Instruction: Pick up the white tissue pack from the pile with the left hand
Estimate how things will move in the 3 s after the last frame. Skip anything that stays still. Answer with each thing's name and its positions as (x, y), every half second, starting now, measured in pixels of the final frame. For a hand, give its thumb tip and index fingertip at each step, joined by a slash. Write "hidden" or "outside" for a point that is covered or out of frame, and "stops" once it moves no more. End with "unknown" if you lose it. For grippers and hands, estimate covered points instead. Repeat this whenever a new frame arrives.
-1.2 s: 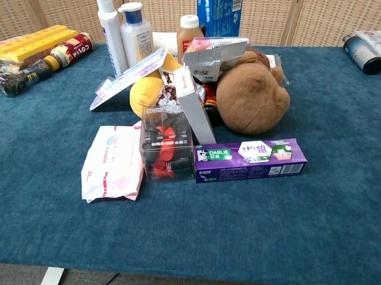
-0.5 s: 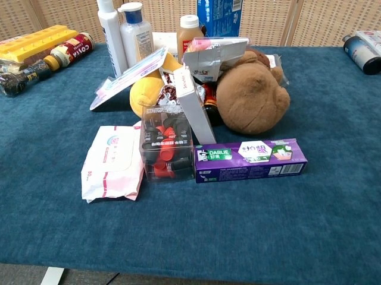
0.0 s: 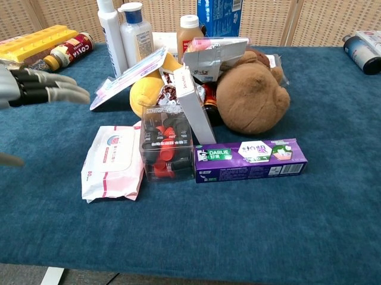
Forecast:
white and pink tissue pack: (114, 163) (114, 163) (114, 163) (112, 165) (107, 165) (88, 136) (57, 65)
clear box of coffee capsules: (167, 144) (167, 144) (167, 144) (172, 144) (176, 144) stops
purple toothpaste box: (249, 160) (249, 160) (249, 160) (254, 160) (258, 160) stops
slim white carton: (194, 107) (194, 107) (194, 107) (200, 106) (205, 105) stops
five-fingered robot hand: (22, 162)/(75, 82) (46, 179)/(107, 112) (68, 178)/(130, 117) (75, 178)/(127, 119) (76, 176)/(119, 118) (60, 147)/(97, 93) (27, 83)/(33, 31)

